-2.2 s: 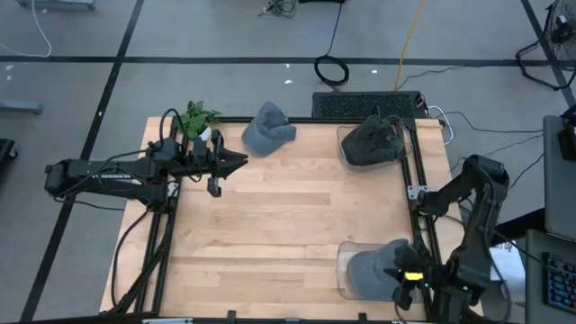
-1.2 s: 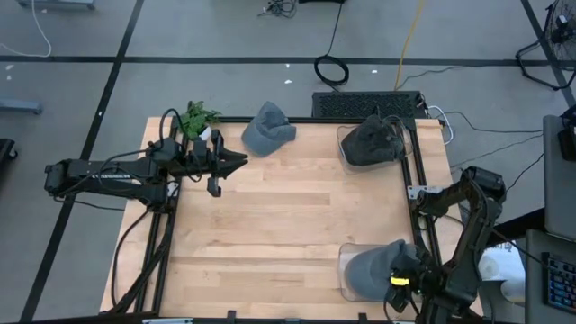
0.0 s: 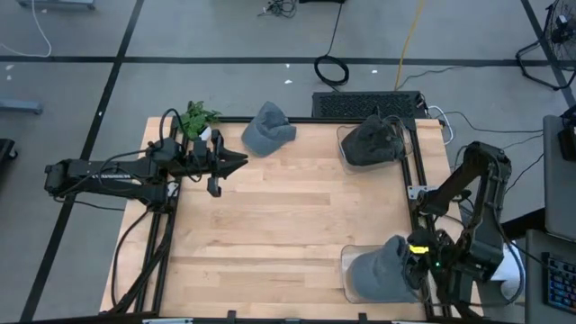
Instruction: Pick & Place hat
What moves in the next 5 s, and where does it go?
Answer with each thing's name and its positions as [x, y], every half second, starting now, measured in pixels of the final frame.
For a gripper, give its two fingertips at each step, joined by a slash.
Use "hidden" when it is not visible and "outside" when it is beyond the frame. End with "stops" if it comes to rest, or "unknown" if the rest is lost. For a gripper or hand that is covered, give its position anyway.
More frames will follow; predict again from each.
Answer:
grey baseball cap: [384, 271] [383, 271] [382, 271] [388, 264] stops
clear plastic container: [383, 274] [383, 274] [383, 274] [387, 266] stops
robot's right gripper: [403, 263]/[411, 253] [395, 246]/[402, 237] [363, 300]/[363, 298] [366, 283]/[366, 283] [383, 267]/[383, 267] [388, 266]/[388, 266] [376, 268]/[376, 268] [366, 252]/[366, 252] [341, 239]/[341, 239] [332, 202]/[332, 202] [339, 184]/[339, 184]

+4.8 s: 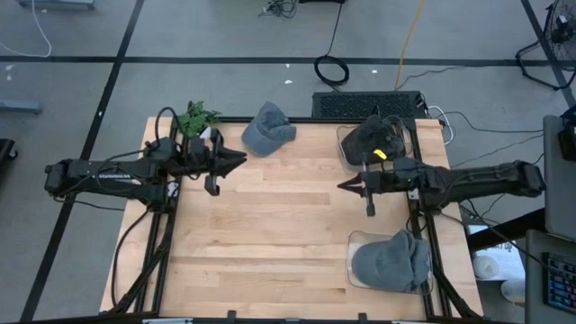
grey baseball cap: [268, 130] [268, 130] [268, 130] [268, 130] [268, 130] [268, 131] [268, 132] [267, 134] [267, 137] [274, 142] [286, 167]
robot's left gripper: [247, 155]/[246, 159] [247, 145]/[249, 148] [249, 128]/[259, 134] [263, 118]/[272, 126] [256, 118]/[265, 124] [259, 125]/[267, 129] [257, 125]/[262, 127] [258, 131]/[265, 134] [261, 136]/[262, 136] [271, 134]/[271, 134] [283, 158]/[283, 158]

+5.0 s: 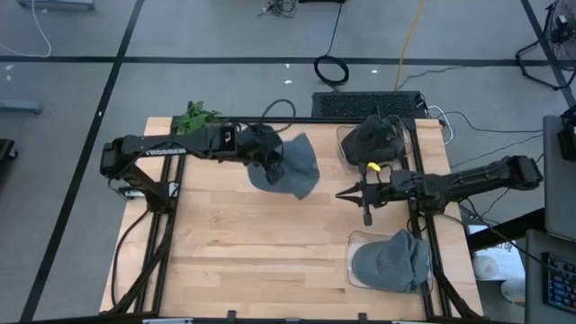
grey baseball cap: [285, 167] [292, 170] [296, 170] [294, 172] [294, 170] [314, 187] [334, 203] [366, 222] [385, 247] [390, 262] [385, 263]
robot's left gripper: [282, 156]/[282, 156] [290, 163]/[290, 163] [295, 161]/[295, 161] [295, 161]/[295, 161] [294, 161]/[294, 161] [294, 158]/[296, 163] [290, 149]/[298, 168] [295, 143]/[302, 167] stops
robot's right gripper: [337, 195]/[337, 194] [331, 188]/[331, 180] [321, 187]/[319, 174] [316, 190]/[310, 178] [309, 181]/[309, 170] [310, 182]/[310, 181] [332, 199]/[332, 198] [372, 210]/[372, 210] [399, 238]/[399, 238] [397, 262]/[397, 262] [387, 265]/[387, 265]

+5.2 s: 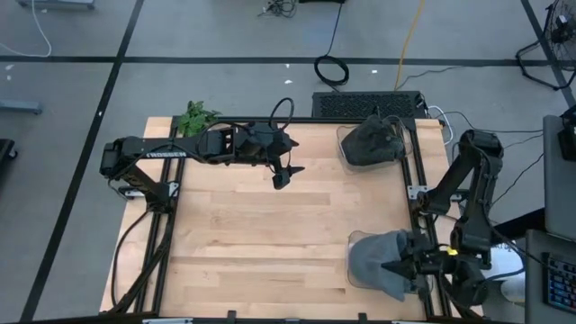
robot's right gripper: [383, 264]/[383, 264] [372, 260]/[372, 260] [372, 265]/[372, 260] [379, 251]/[378, 245] [385, 254]/[387, 249] [401, 256]/[406, 253] [406, 268]/[406, 265] [380, 243]/[376, 230] [349, 225]/[347, 213] [343, 202]/[343, 190] [334, 201]/[333, 196]

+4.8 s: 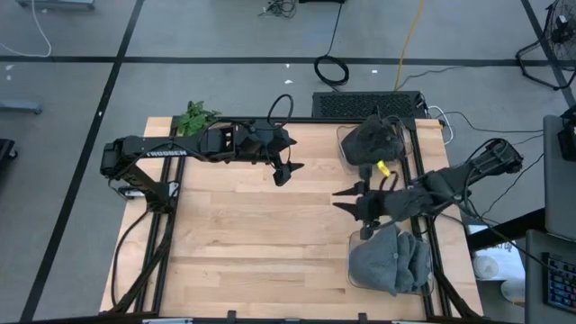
robot's left gripper: [296, 143]/[304, 164] [295, 144]/[302, 165] [293, 145]/[300, 167] [297, 151]/[304, 172] [297, 151]/[304, 172] [297, 151]/[304, 172] [297, 151]/[304, 172] [297, 151]/[304, 172] [300, 160]/[304, 183] [286, 195]/[279, 221] [247, 171]/[248, 194]
robot's right gripper: [335, 201]/[335, 193] [352, 212]/[352, 212] [364, 248]/[364, 248] [373, 263]/[373, 263] [369, 268]/[369, 268] [376, 272]/[376, 272] [375, 269]/[375, 269] [379, 266]/[379, 266] [381, 257]/[381, 257] [383, 218]/[383, 218] [365, 193]/[365, 193]

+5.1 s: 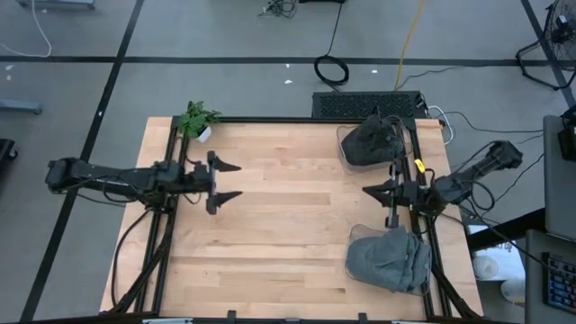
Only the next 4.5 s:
robot's left gripper: [244, 170]/[244, 193] [236, 170]/[236, 192] [235, 168]/[235, 191] [234, 170]/[234, 192] [231, 170]/[232, 191] stops
robot's right gripper: [364, 190]/[364, 190] [356, 181]/[356, 181] [360, 166]/[360, 166] [361, 171]/[361, 171] [360, 182]/[360, 182] [358, 189]/[358, 189] [358, 190]/[358, 190] [358, 196]/[358, 196] stops

